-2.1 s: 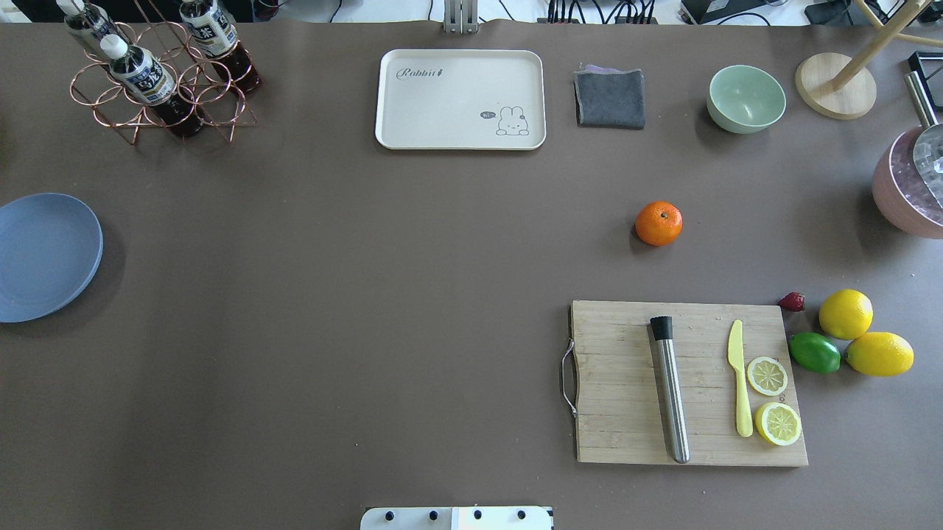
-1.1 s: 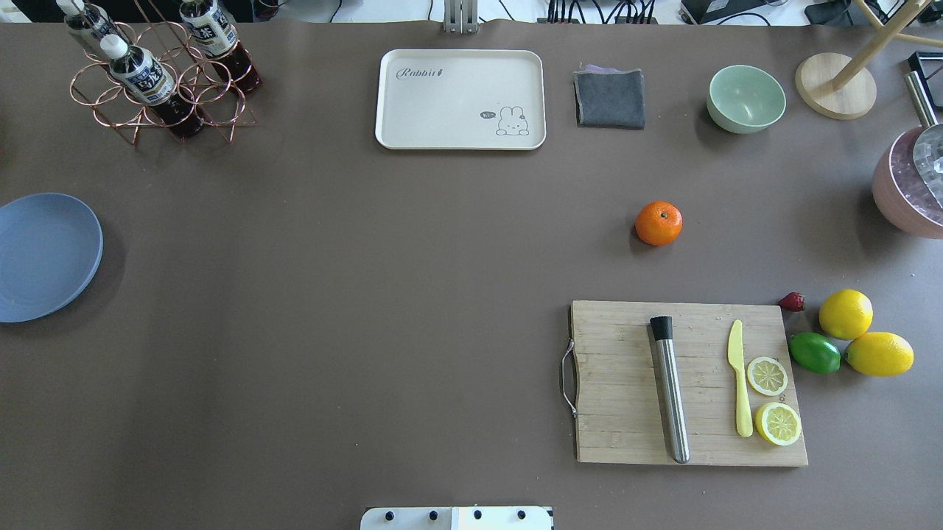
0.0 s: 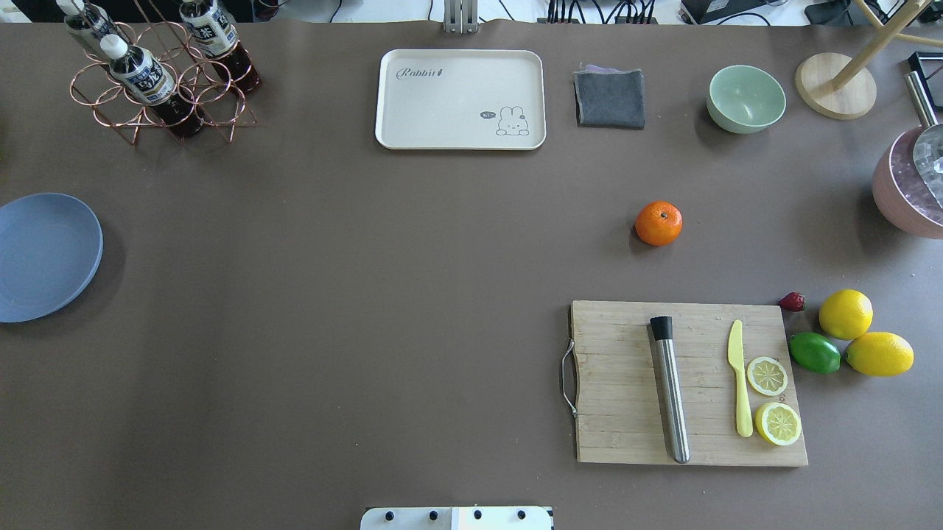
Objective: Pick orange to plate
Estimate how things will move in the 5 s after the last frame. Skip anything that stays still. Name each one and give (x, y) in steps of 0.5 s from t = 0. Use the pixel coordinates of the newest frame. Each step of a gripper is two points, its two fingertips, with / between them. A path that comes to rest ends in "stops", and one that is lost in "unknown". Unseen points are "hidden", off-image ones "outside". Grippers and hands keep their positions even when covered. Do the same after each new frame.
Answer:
robot's left gripper: outside outside outside outside outside outside outside outside outside outside/(12, 266) outside/(3, 261)
robot's right gripper: outside outside outside outside outside outside outside (886, 165)/outside (855, 156)/(914, 164) (845, 155)/(905, 163) (842, 150)/(902, 158)

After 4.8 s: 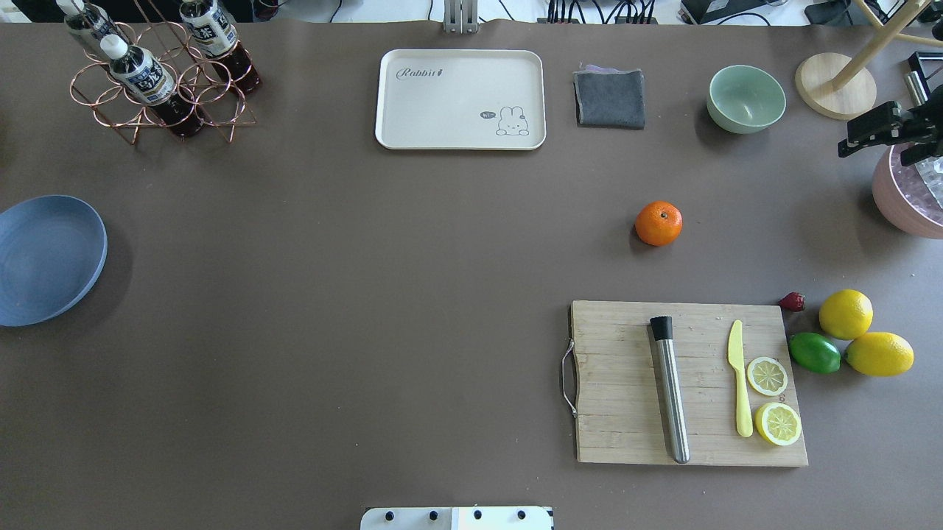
blue plate: (32, 261) (36, 263) (55, 230) (134, 215) (275, 229) (404, 265) (466, 283) (475, 270) stops
robot's left gripper: outside/(8, 264) outside (4, 218)/(6, 218) (74, 213)/(76, 212) (206, 234)/(209, 233) (341, 277)/(343, 276) (403, 302)/(406, 300) (418, 286)/(421, 285) (405, 279)/(417, 274) (384, 284)/(424, 267) (380, 282)/(423, 263)
robot's right gripper: (844, 153)/(903, 160) (841, 148)/(900, 156) (838, 150)/(897, 157) (783, 162)/(842, 170) (704, 190)/(761, 196) (664, 205)/(719, 208) (656, 213)/(710, 216) (653, 218)/(706, 221) (650, 223)/(703, 225) (639, 222)/(691, 224) (636, 219)/(687, 220)

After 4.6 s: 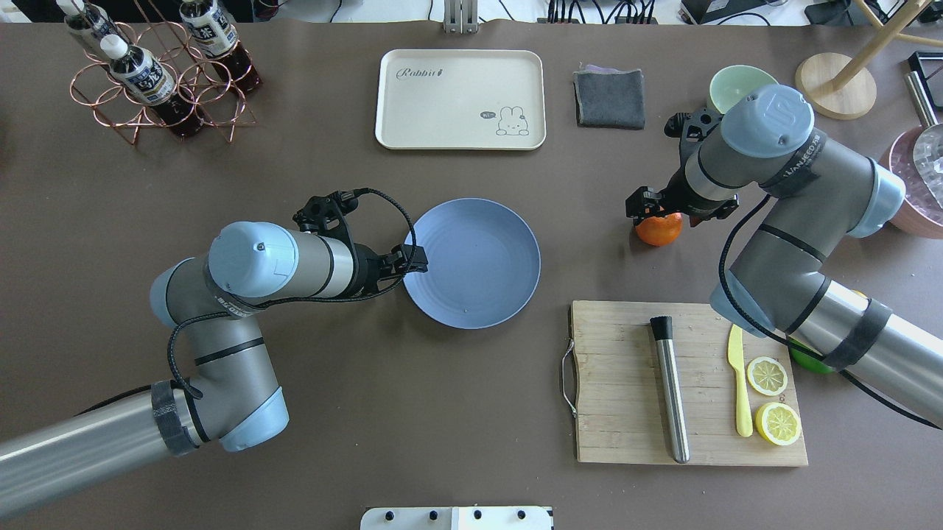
orange: (659, 224) (648, 219) (638, 214) (617, 212) (553, 221) (506, 249) (475, 257) stops
robot's left gripper: (381, 284)/(425, 265) (379, 281)/(423, 262) (376, 271)/(419, 252) (349, 247)/(394, 233) (232, 200)/(277, 206) (97, 164)/(143, 170) outside/(31, 153) outside/(1, 147) outside outside outside
robot's right gripper: (638, 221)/(690, 222) (634, 219)/(684, 220) (627, 219)/(668, 221) (594, 204)/(636, 208) (519, 220)/(563, 226) (472, 249)/(516, 253) (449, 248)/(492, 252) (453, 250)/(496, 254) (442, 244)/(495, 248) (478, 208)/(537, 214) (611, 166)/(676, 165)

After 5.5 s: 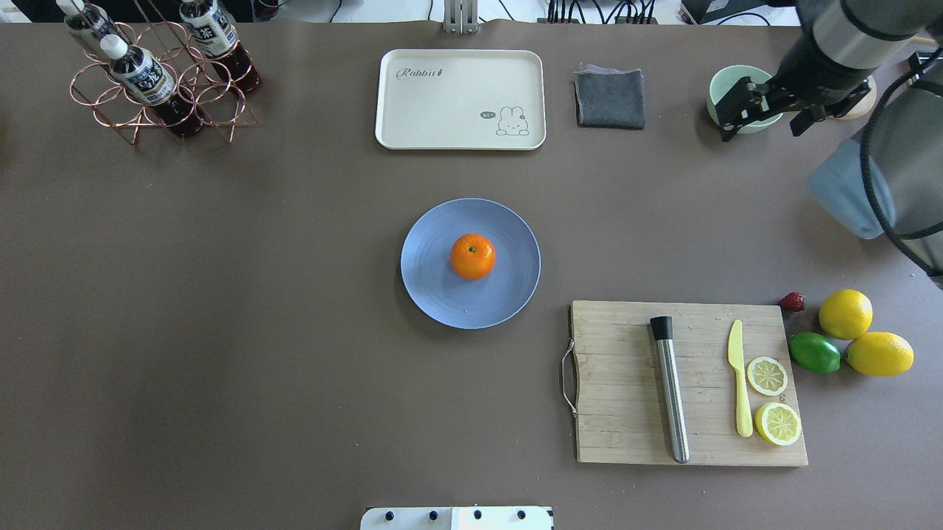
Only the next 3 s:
robot's right gripper: (773, 136)/(839, 127) outside outside outside outside stops

